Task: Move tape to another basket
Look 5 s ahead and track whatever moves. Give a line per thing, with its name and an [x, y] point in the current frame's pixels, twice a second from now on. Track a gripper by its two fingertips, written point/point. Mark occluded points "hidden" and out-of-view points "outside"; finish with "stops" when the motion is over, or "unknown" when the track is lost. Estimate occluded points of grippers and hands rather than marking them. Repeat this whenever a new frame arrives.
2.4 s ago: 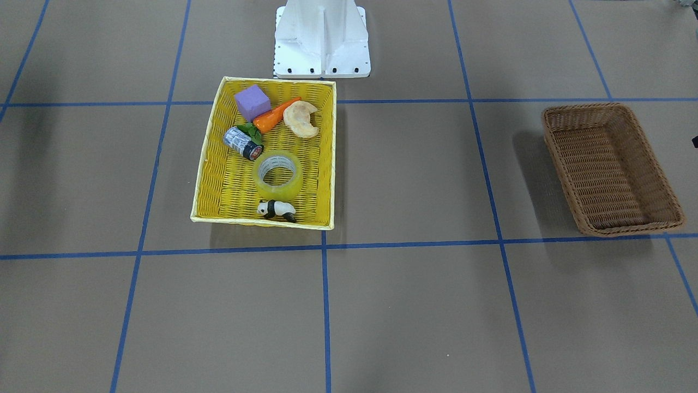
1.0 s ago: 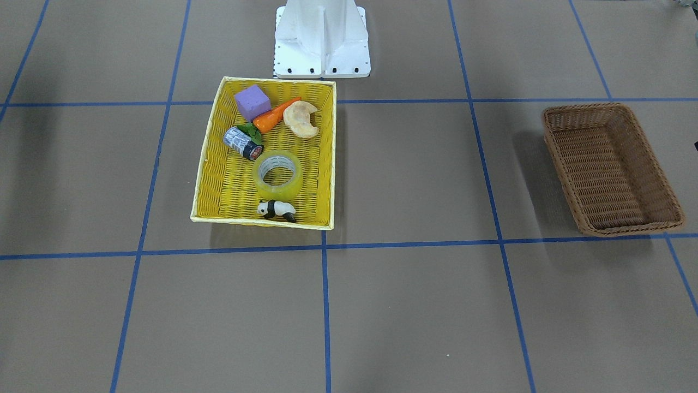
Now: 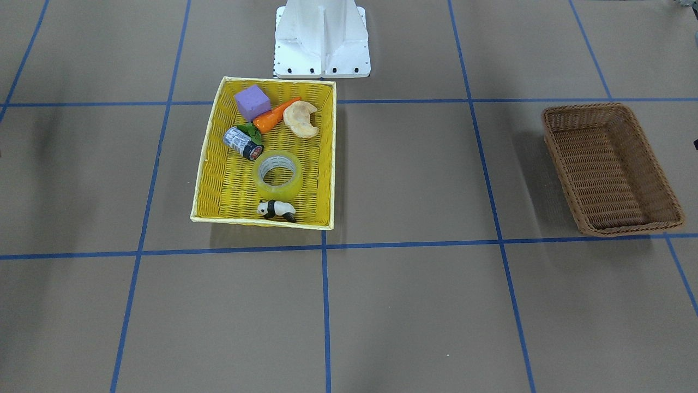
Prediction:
yellow tape roll: [278, 175] [278, 175] [278, 175] [278, 175] [278, 175] [279, 175] [282, 175] [285, 171] [303, 159] [319, 143] [334, 125]
robot's left gripper: outside/[696, 148] outside/[695, 149] outside/[683, 152] outside/[676, 152] outside/[675, 152] outside/[674, 151] outside/[674, 151] outside/[673, 152] [676, 166]/[640, 156] [610, 174]/[579, 161] [546, 164]/[520, 146]
robot's right gripper: outside [131, 157]/[88, 177] [231, 149]/[191, 165] [261, 152]/[224, 167] [271, 162]/[237, 174] [273, 174]/[241, 183] [271, 181]/[248, 187] [267, 176]/[259, 178] [284, 168]/[275, 171] [307, 148]/[299, 151] [327, 127]/[321, 131]

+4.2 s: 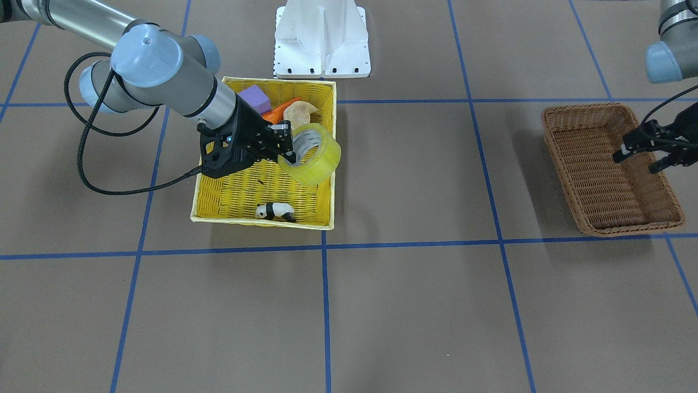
yellow tape roll: [310, 154] [325, 136] [340, 118] [351, 97] [355, 74] [356, 57] [360, 54] [362, 52] [365, 52] [367, 52] [395, 68]
robot's left gripper: [650, 171]/[616, 160] [581, 172]/[553, 157] [529, 159]/[505, 139] [450, 130]/[438, 107] [394, 86]/[393, 56] [381, 67]/[381, 36] [376, 58]/[376, 28] [363, 50]/[362, 24] [357, 42]/[357, 28] [359, 44]/[359, 31] [361, 31]/[362, 23]
robot's right gripper: [294, 162]/[286, 164] [314, 138]/[307, 142] [333, 123]/[327, 128] [344, 109]/[339, 114] [349, 86]/[346, 91] [349, 62]/[346, 67] [354, 64]/[352, 70] [357, 66]/[354, 71] [356, 62]/[353, 68] [352, 46]/[343, 70] [340, 46]/[333, 72]

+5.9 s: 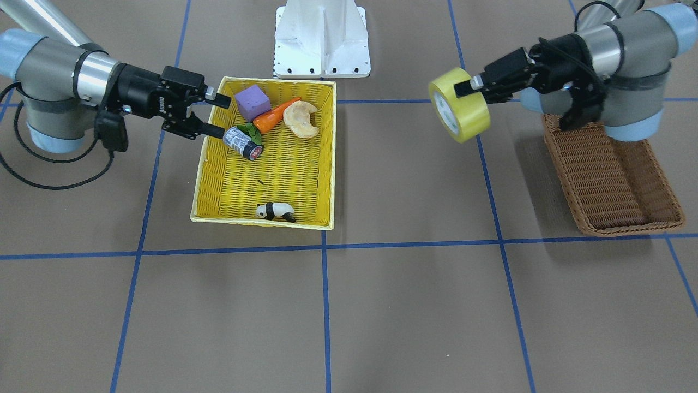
yellow tape roll: [459, 105] [534, 133] [609, 162] [641, 176] [627, 173] [613, 171] stops
robot's left gripper: [454, 98]/[455, 93] [565, 154]/[566, 152] [612, 173]/[610, 172] [644, 183]/[641, 183] [617, 185]/[613, 187] [599, 179]/[594, 183] [594, 179]/[588, 184] [596, 176]/[589, 180] [612, 162]/[591, 174] [683, 152]/[650, 152] outside
robot's right gripper: [227, 109]/[221, 138] [125, 158]/[110, 182] [20, 190]/outside outside outside outside outside outside outside outside outside

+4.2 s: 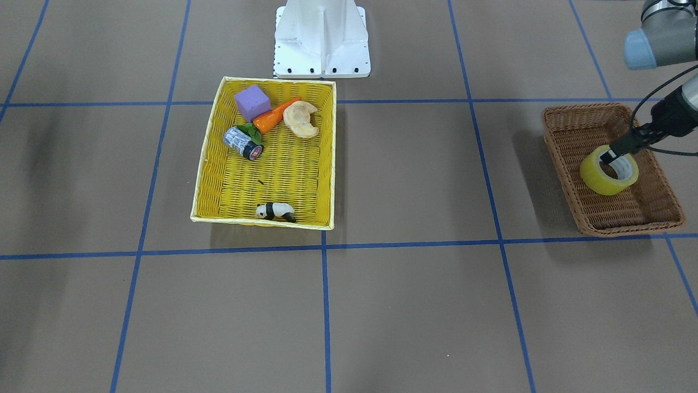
robot's left gripper: [626, 153]/[601, 163] outside/[689, 146] outside outside outside outside outside outside outside outside outside

